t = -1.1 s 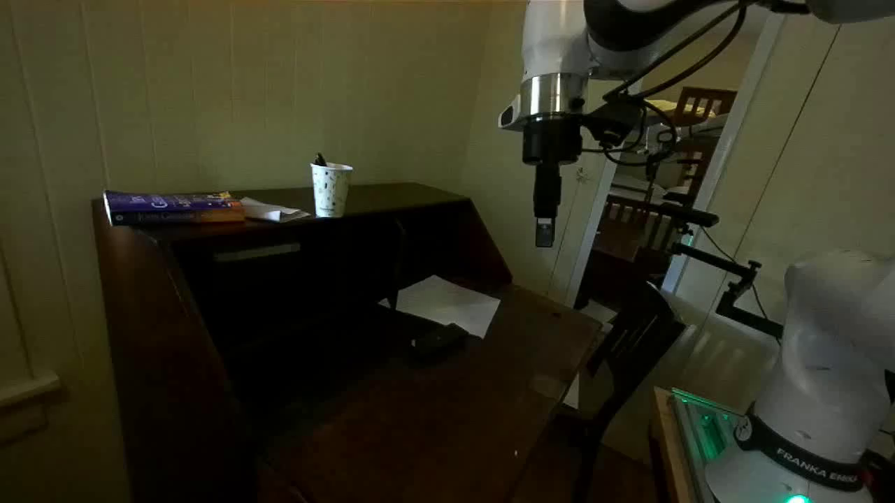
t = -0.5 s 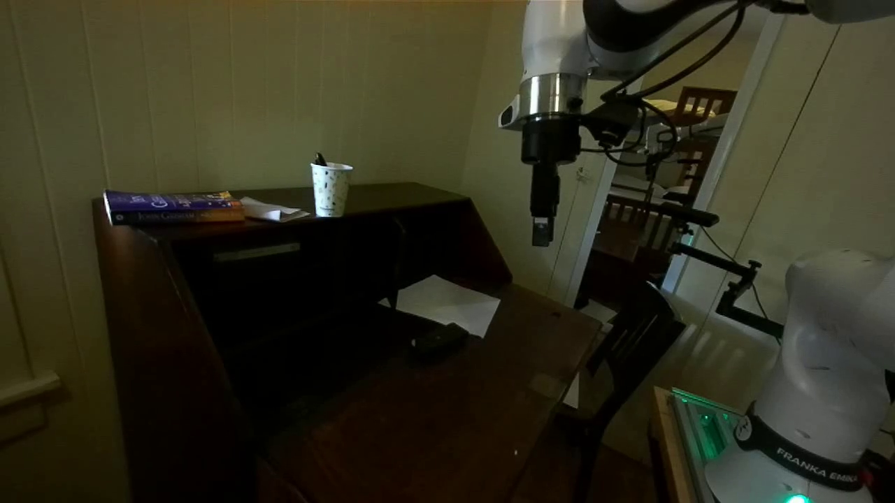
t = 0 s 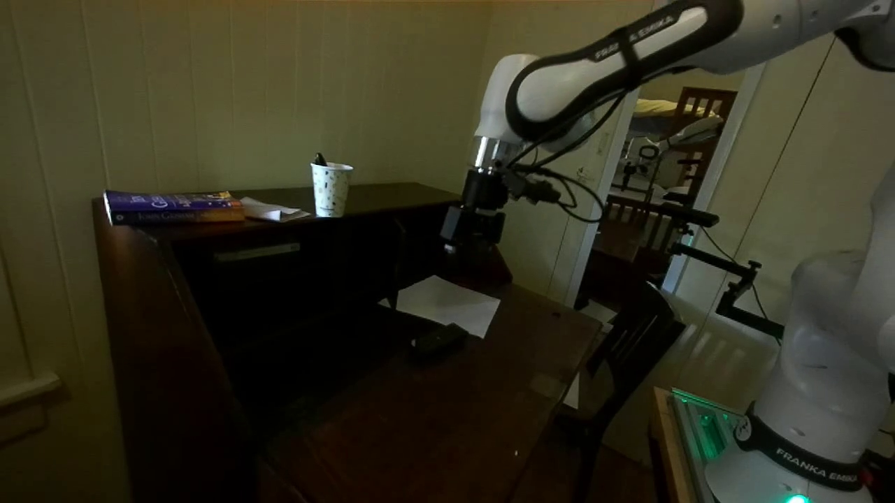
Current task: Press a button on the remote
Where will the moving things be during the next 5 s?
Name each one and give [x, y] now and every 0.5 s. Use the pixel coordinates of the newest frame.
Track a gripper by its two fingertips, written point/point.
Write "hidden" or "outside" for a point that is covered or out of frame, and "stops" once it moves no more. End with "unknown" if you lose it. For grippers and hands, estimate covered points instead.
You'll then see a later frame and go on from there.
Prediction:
robot gripper: [449, 254]/[475, 257] [438, 288]/[469, 283] [447, 295]/[473, 289] [456, 316]/[469, 310] [453, 326]/[454, 325] [449, 330]/[450, 329] [451, 333]/[452, 332] [452, 334]/[453, 333] [451, 330]/[453, 329] [450, 316]/[452, 314] [449, 301]/[451, 300]

